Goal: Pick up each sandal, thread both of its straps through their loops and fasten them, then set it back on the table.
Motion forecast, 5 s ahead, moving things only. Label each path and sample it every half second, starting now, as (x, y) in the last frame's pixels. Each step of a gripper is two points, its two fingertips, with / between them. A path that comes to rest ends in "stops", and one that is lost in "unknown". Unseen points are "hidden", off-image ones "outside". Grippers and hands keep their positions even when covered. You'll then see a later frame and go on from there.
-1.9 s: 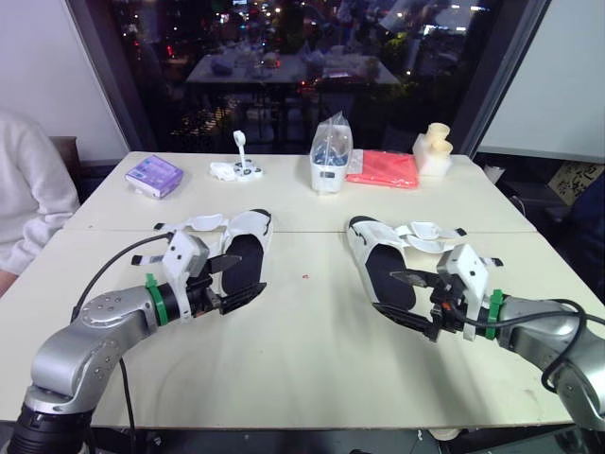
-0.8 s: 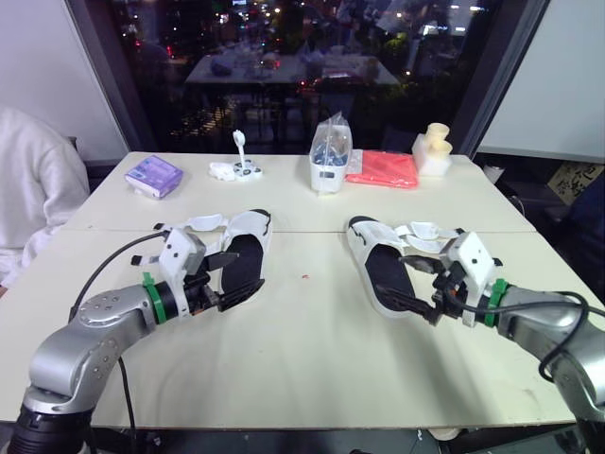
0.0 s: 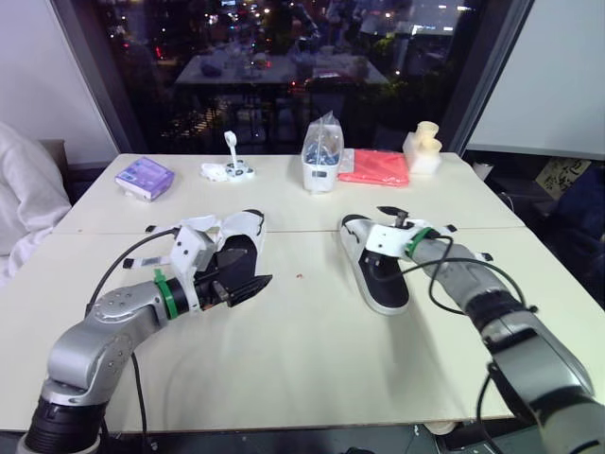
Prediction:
white and black sandal: (377, 261) (376, 256) (361, 306) (353, 320) (348, 309) (344, 299) (350, 302) (356, 305) (361, 306) stops
left gripper: (248, 251)/(273, 275) (247, 249)/(272, 273) (253, 246)/(278, 271) (257, 246)/(282, 272) (259, 247)/(284, 273) (261, 248)/(285, 275) (279, 265)/(294, 284) (297, 281)/(303, 292) (310, 292)/(310, 298) (315, 293)/(314, 299) (315, 292)/(314, 298)
right gripper: (376, 207)/(364, 250) (362, 222)/(360, 237) (334, 283)/(336, 290) (320, 301)/(324, 304) (317, 289)/(320, 293) (313, 278)/(317, 282) (344, 271)/(340, 288) (375, 264)/(364, 295) (387, 255)/(379, 282) (369, 247)/(375, 250) (354, 244)/(358, 248)

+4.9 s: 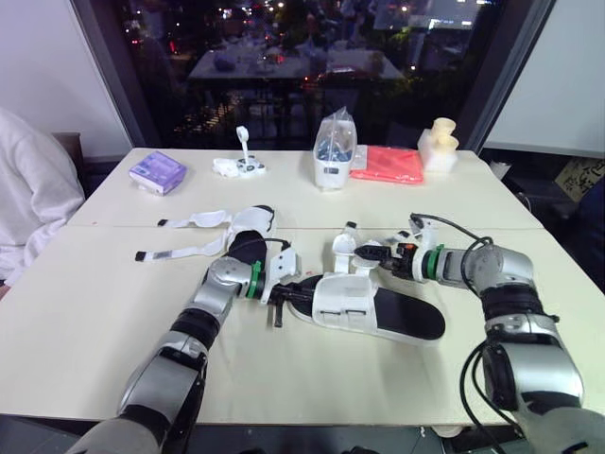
right gripper: (354, 251)/(357, 254) (356, 217)/(361, 223) (345, 231)/(350, 236) (336, 280)/(340, 283) (351, 306)/(359, 336) (366, 332)/(367, 377) (355, 341)/(344, 363) (333, 332)/(330, 339) (338, 300)/(340, 304) (353, 282)/(356, 285) (358, 283)/(361, 286)

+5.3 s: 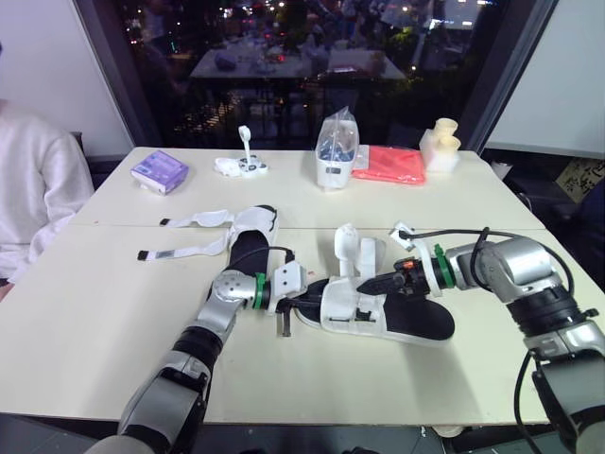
white and black sandal: (372, 307) (375, 312) (377, 317) (379, 318) (379, 319) (379, 319) (379, 317) (379, 316) stops
left gripper: (323, 301)/(321, 306) (323, 301)/(322, 306) (324, 301)/(322, 306) (325, 301)/(323, 307) (325, 302)/(323, 308) (326, 305)/(324, 311) (326, 310)/(324, 316) (327, 316)/(325, 322) (329, 317)/(327, 322) stops
right gripper: (356, 288)/(359, 291) (356, 290)/(359, 294) (354, 293)/(357, 297) (360, 305)/(350, 317) (376, 322)/(363, 344) (383, 341)/(375, 358) (374, 347)/(368, 358) (365, 354)/(361, 358) (379, 413)/(375, 417) (385, 387)/(382, 392) (380, 330)/(379, 335)

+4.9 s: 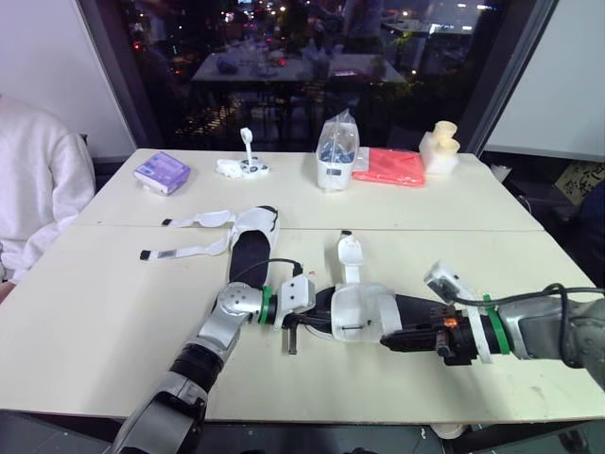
white and black sandal: (382, 314) (380, 306) (376, 297) stops
right gripper: (382, 338)/(380, 342) (371, 302)/(373, 305) (359, 269)/(362, 272) (362, 256)/(365, 260) (366, 244)/(369, 247) (369, 232)/(372, 235) (357, 246)/(354, 258) (347, 259)/(339, 277) (345, 260)/(341, 275) (342, 262)/(343, 273) (339, 263)/(342, 274)

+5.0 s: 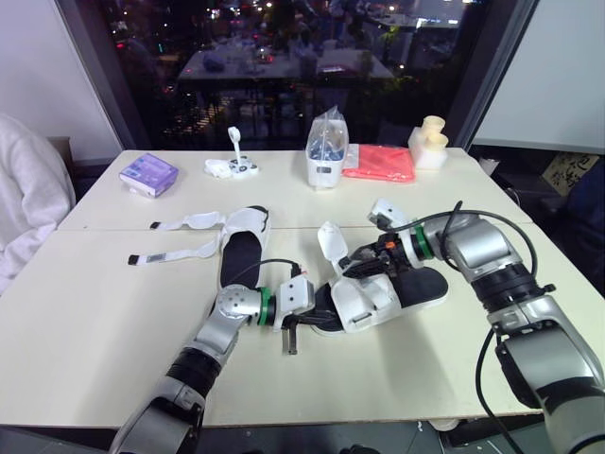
right gripper: (339, 263)/(342, 274) (344, 265)/(343, 272) (347, 254)/(346, 258) (346, 252)/(346, 256) (346, 250)/(347, 254) (348, 249)/(348, 255) (360, 253)/(353, 265) (373, 257)/(359, 275) (383, 256)/(361, 279) (342, 252)/(345, 254) (302, 245)/(306, 248)

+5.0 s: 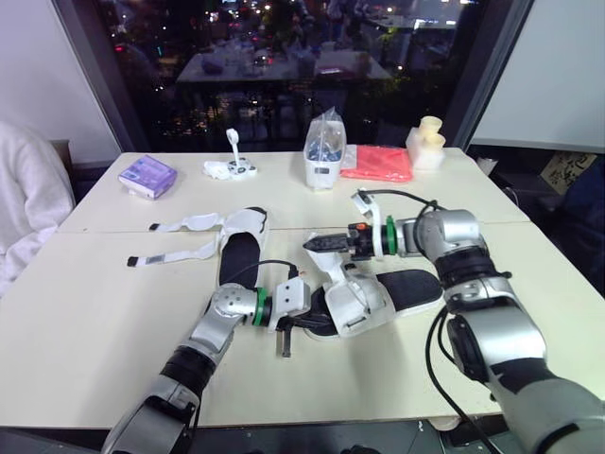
right gripper: (302, 245)/(306, 248) (295, 221)/(306, 229) (320, 257)/(329, 262) (290, 274)/(297, 276) (282, 242)/(286, 244) (291, 226)/(295, 229) (309, 250)/(313, 253) (327, 301)/(332, 320) (335, 312)/(347, 370) (405, 335)/(423, 395) (385, 347)/(381, 379)

